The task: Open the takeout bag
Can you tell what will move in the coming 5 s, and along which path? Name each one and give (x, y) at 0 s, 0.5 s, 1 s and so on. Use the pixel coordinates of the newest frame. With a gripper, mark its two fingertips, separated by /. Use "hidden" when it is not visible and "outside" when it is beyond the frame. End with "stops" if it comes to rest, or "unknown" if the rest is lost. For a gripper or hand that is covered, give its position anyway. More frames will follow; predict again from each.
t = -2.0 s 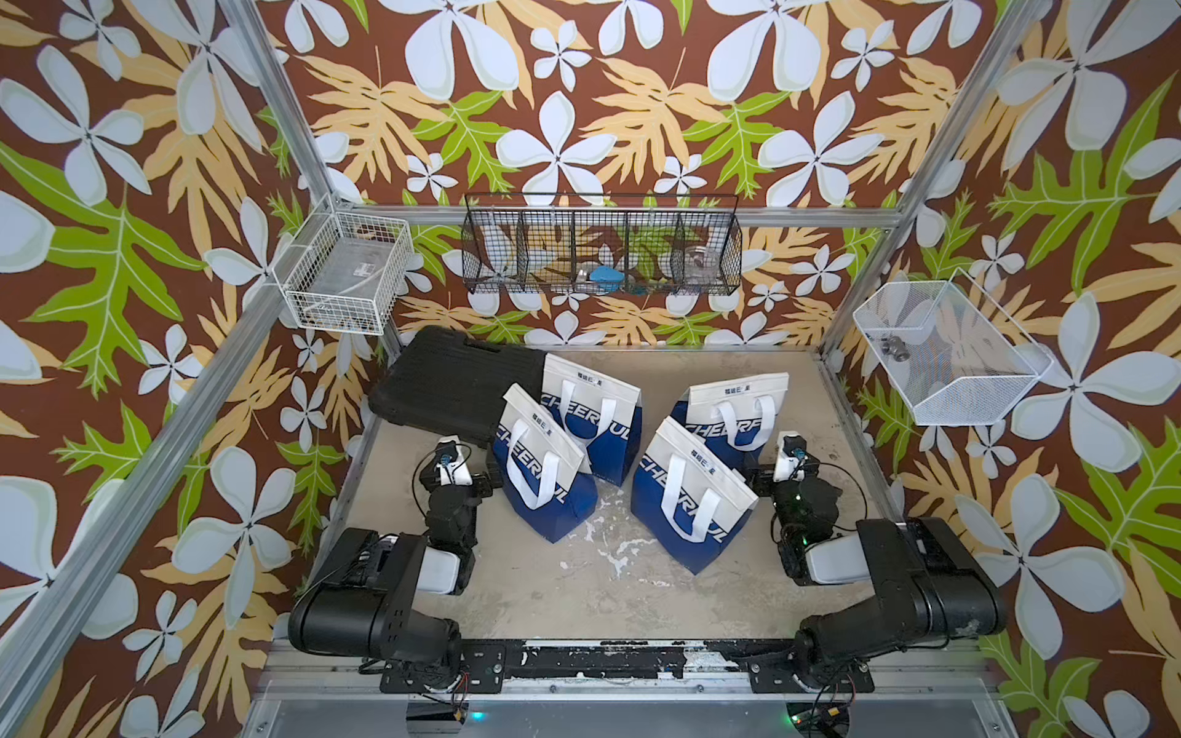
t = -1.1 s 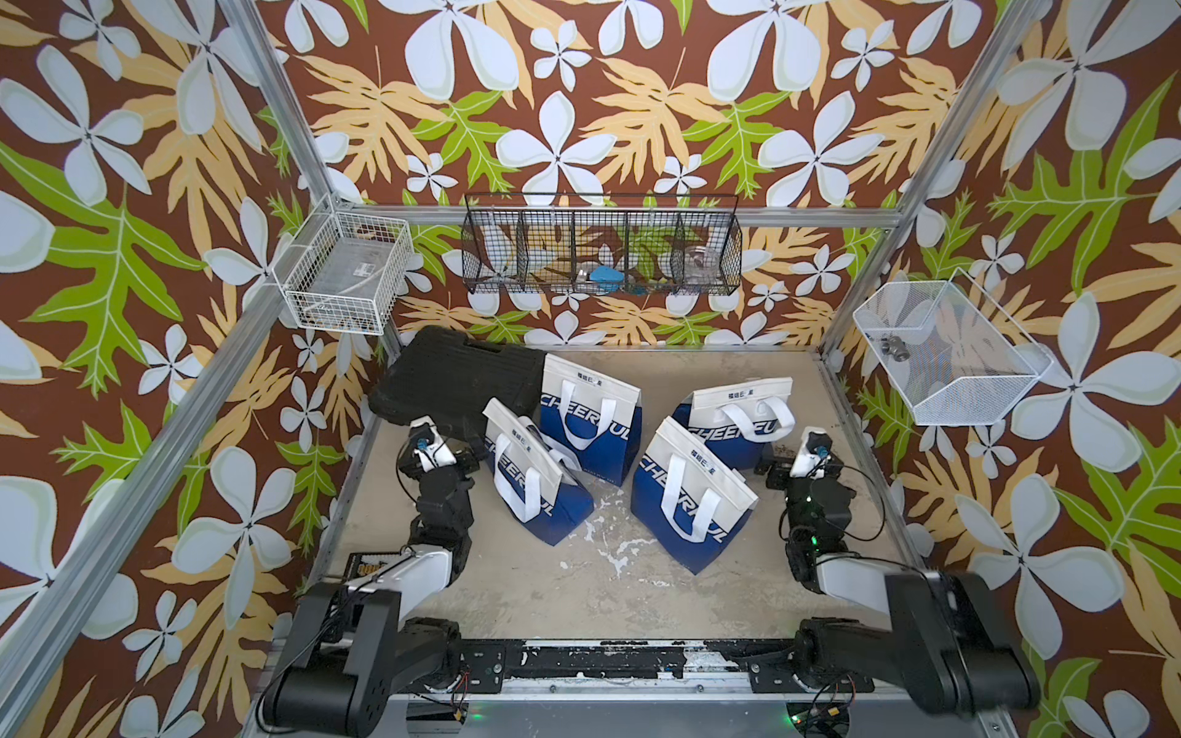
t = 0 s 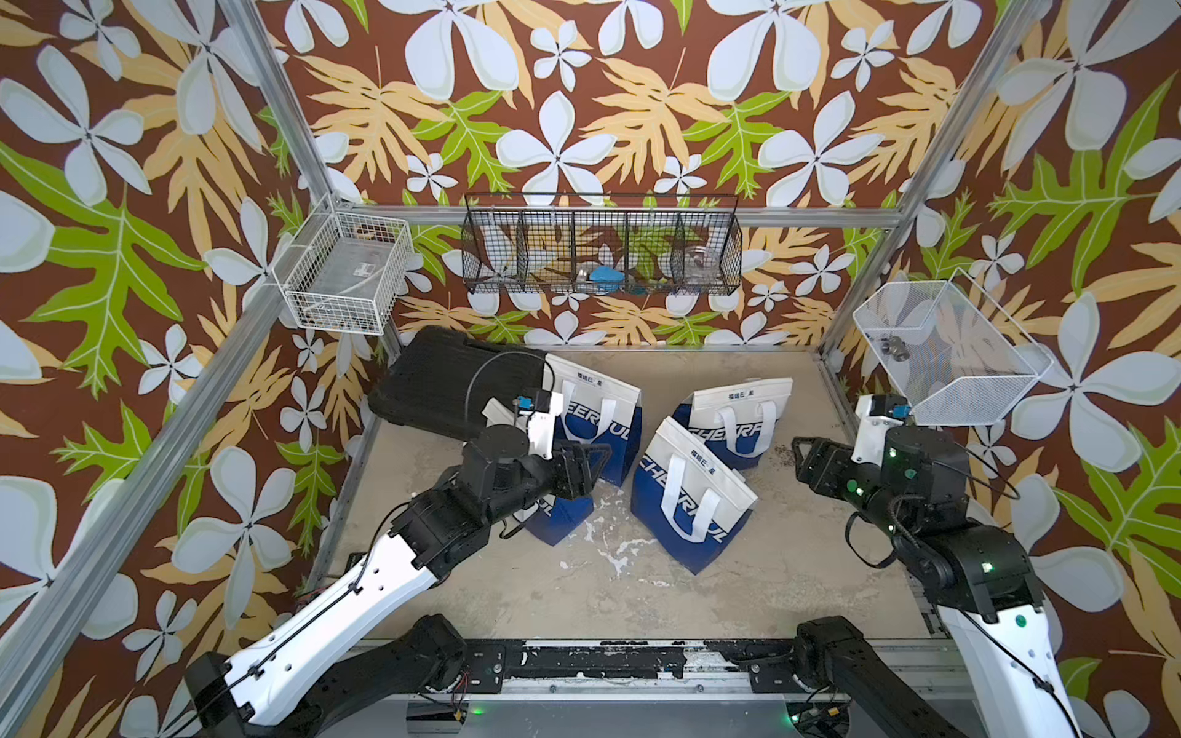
robot's left gripper: (580, 444)/(609, 449) (594, 461)/(623, 466) (616, 436)/(649, 441) (623, 448)/(656, 451) (631, 438)/(668, 443) (638, 432)/(676, 437) (645, 439)/(677, 446) (644, 465)/(668, 473) (631, 477)/(652, 485) (635, 485)/(653, 496) (660, 496)/(673, 507)
robot's right gripper: (794, 441)/(833, 452) (683, 456)/(712, 446) (685, 459)/(689, 458) (679, 464)/(698, 454) (738, 493)/(762, 486) (719, 542)/(753, 529) (737, 509)/(771, 508) (766, 477)/(802, 484) (779, 459)/(797, 461) (697, 488)/(716, 478) (686, 482)/(711, 470)

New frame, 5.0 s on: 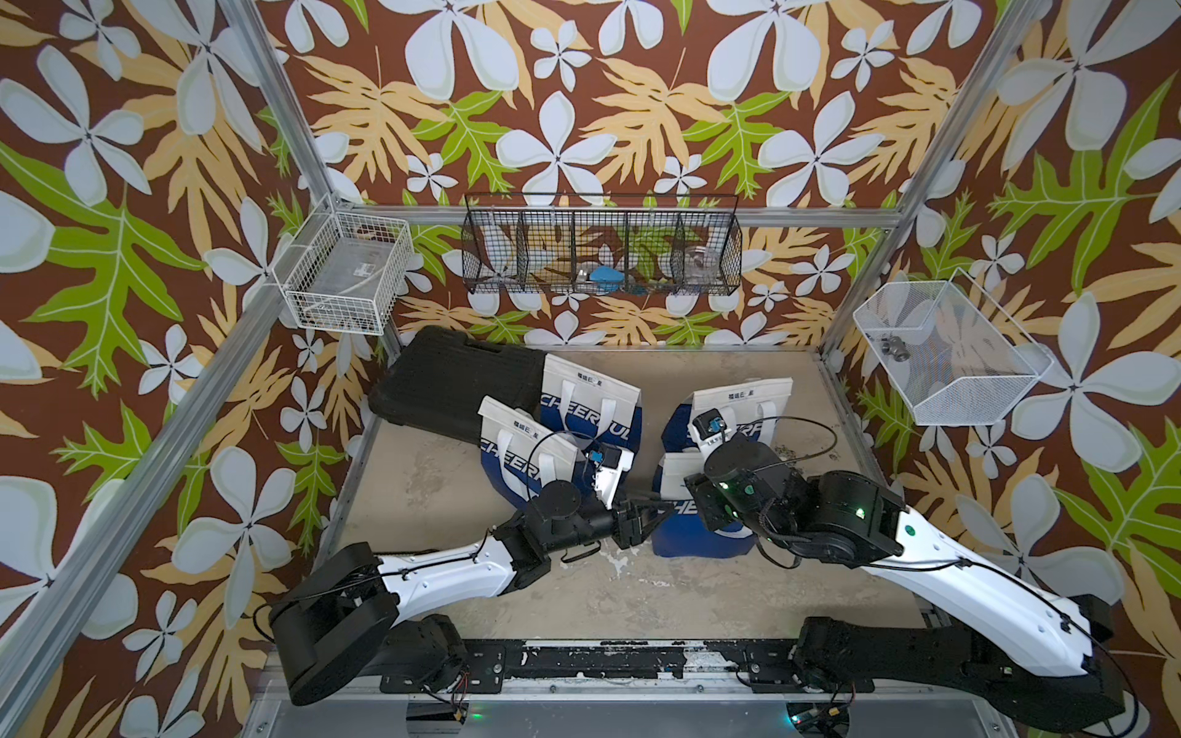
robot's right gripper: (686, 482)/(711, 470) (674, 478)/(698, 466) (667, 480)/(700, 464) (677, 474)/(710, 461) (675, 485)/(702, 472) (659, 481)/(689, 460) (684, 460)/(713, 445) (671, 468)/(700, 449) (673, 460)/(694, 446) (669, 456)/(676, 450) (695, 430)/(697, 429)

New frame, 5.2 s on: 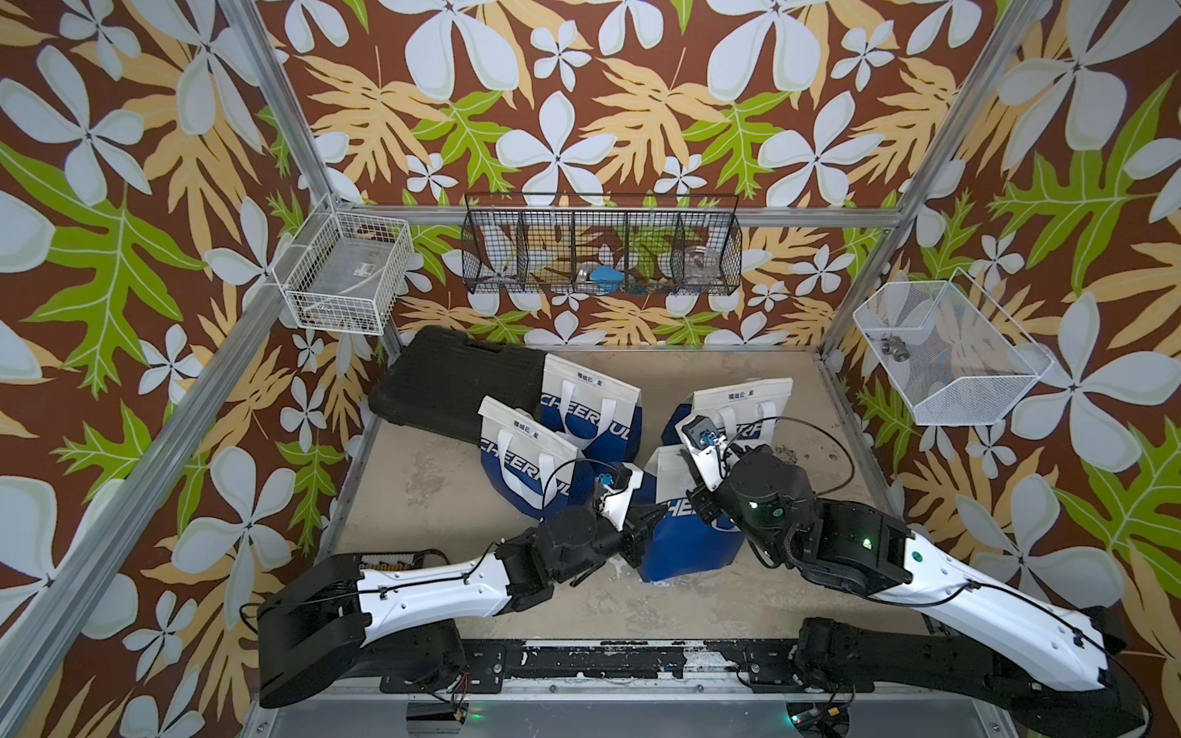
blue and white takeout bag: (697, 511) (705, 510) (707, 520) (714, 526) (718, 531) (701, 524) (683, 517) (666, 509) (668, 507) (678, 511) (692, 518)
robot's left gripper: (665, 506)/(666, 507) (672, 508)/(673, 509) (672, 510)/(673, 511) (672, 512)/(673, 513) (670, 514)/(671, 514) (635, 500)/(636, 500) (640, 503)/(648, 508) (635, 498)/(659, 514) (636, 506)/(652, 517) (654, 506)/(655, 507) (663, 511)/(663, 512)
robot's right gripper: (681, 453)/(689, 447) (665, 471)/(695, 449) (668, 464)/(686, 450) (656, 466)/(676, 448) (662, 455)/(663, 454) (729, 405)/(731, 404) (672, 483)/(703, 464) (685, 455)/(691, 456) (676, 465)/(677, 466) (647, 501)/(672, 481) (661, 480)/(687, 464)

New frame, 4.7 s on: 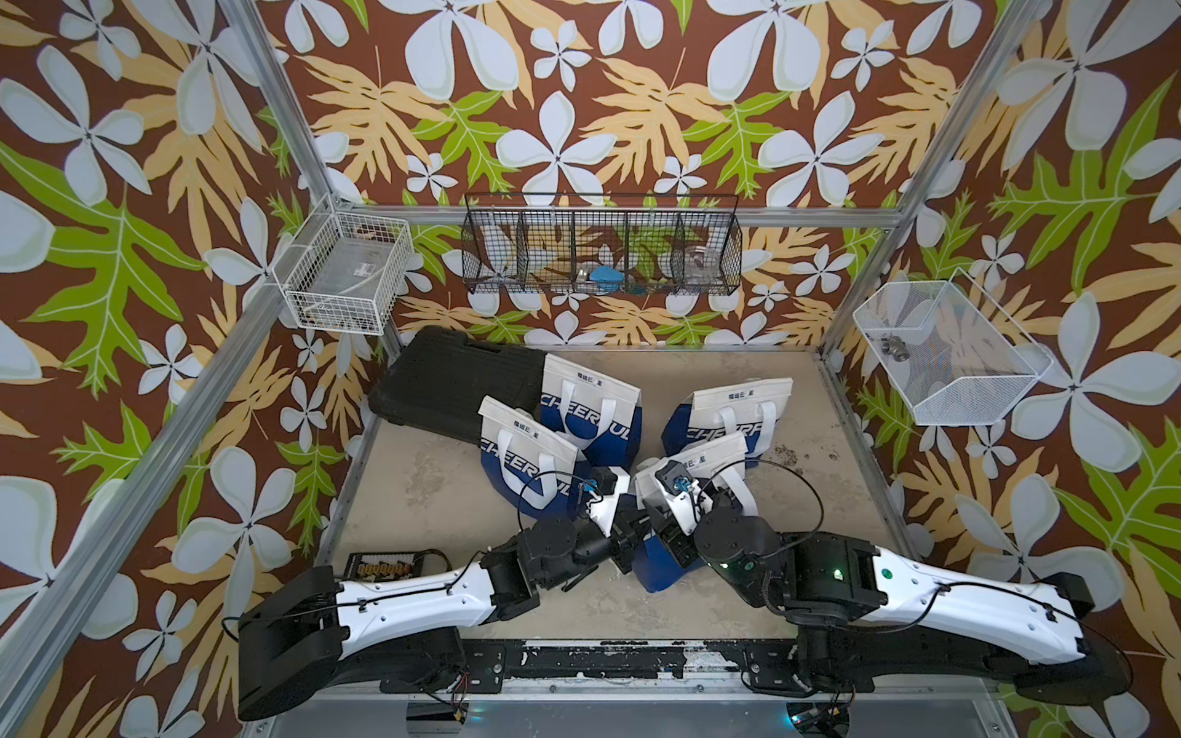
blue and white takeout bag: (687, 511) (696, 522) (697, 533) (691, 537) (678, 533) (664, 524) stops
robot's left gripper: (660, 508)/(660, 509) (664, 512)/(665, 513) (663, 518)/(663, 518) (659, 518)/(659, 519) (649, 513)/(649, 514) (632, 507)/(633, 508) (633, 516)/(637, 519) (597, 477)/(632, 493) (584, 476)/(618, 515) (612, 472)/(630, 509) (640, 472)/(650, 503)
robot's right gripper: (646, 501)/(674, 478) (658, 479)/(683, 463) (640, 487)/(661, 468) (644, 467)/(650, 461) (661, 450)/(664, 448) (670, 438)/(671, 437) (656, 472)/(687, 451) (696, 518)/(716, 512) (690, 531)/(711, 523) (727, 522)/(746, 523) (734, 523)/(752, 525)

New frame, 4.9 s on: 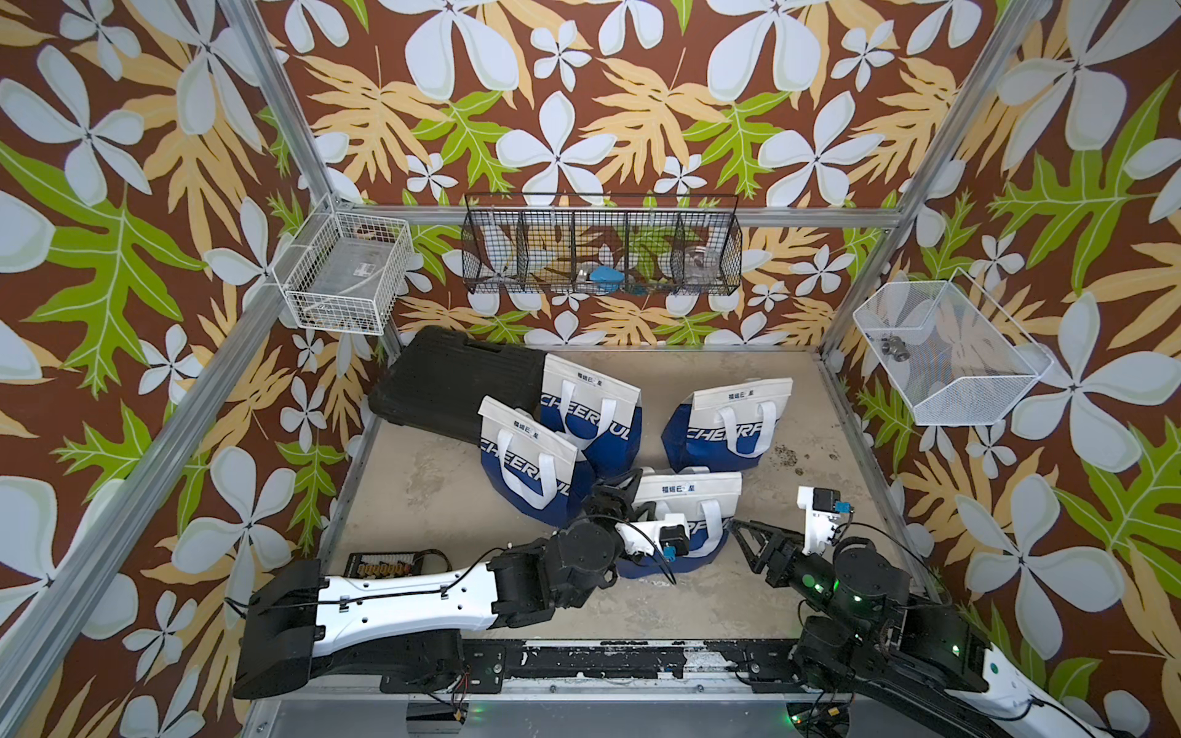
robot's left gripper: (639, 470)/(650, 501) (649, 465)/(654, 487) (633, 438)/(642, 465) (621, 429)/(630, 459) (617, 427)/(628, 461) (616, 450)/(623, 489) (631, 457)/(630, 494) (635, 456)/(634, 492) (635, 453)/(635, 489) (648, 436)/(657, 473) (692, 480)/(705, 519)
robot's right gripper: (731, 523)/(749, 525) (743, 526)/(759, 528) (735, 529)/(752, 532) (732, 530)/(747, 532) (708, 535)/(727, 534) (705, 534)/(722, 531) (715, 530)/(737, 525) (697, 519)/(722, 509) (696, 520)/(698, 518) stops

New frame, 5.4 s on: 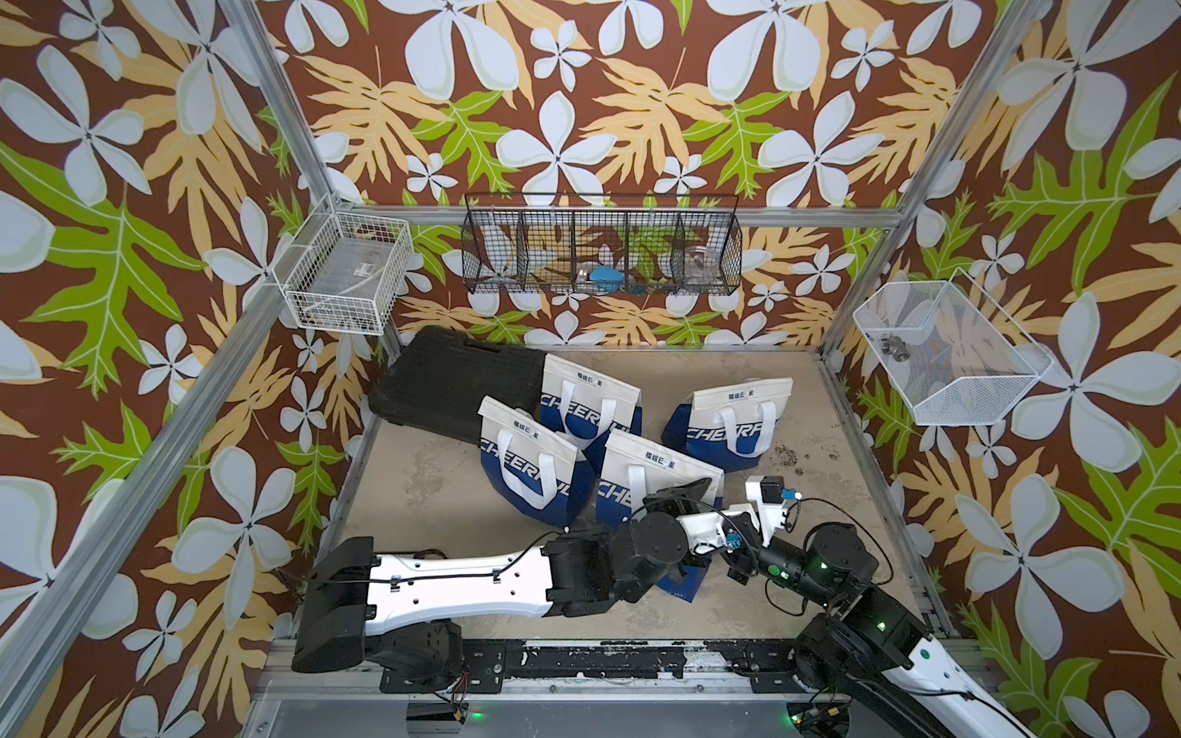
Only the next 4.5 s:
blue and white takeout bag: (657, 509) (657, 512) (662, 487) (672, 476) (684, 478) (690, 483) (687, 492) (687, 493) stops
robot's left gripper: (707, 479)/(719, 506) (712, 479)/(718, 490) (696, 457)/(697, 458) (684, 465)/(684, 467) (700, 427)/(705, 438) (646, 456)/(677, 502) (699, 442)/(723, 479) (716, 457)/(725, 496) (722, 440)/(729, 470) (723, 448)/(724, 449)
robot's right gripper: (695, 521)/(696, 520) (696, 524)/(696, 523) (707, 511)/(708, 510) (716, 495)/(717, 495) (716, 503)/(716, 503) (705, 512)/(705, 512) (708, 518)/(709, 517) stops

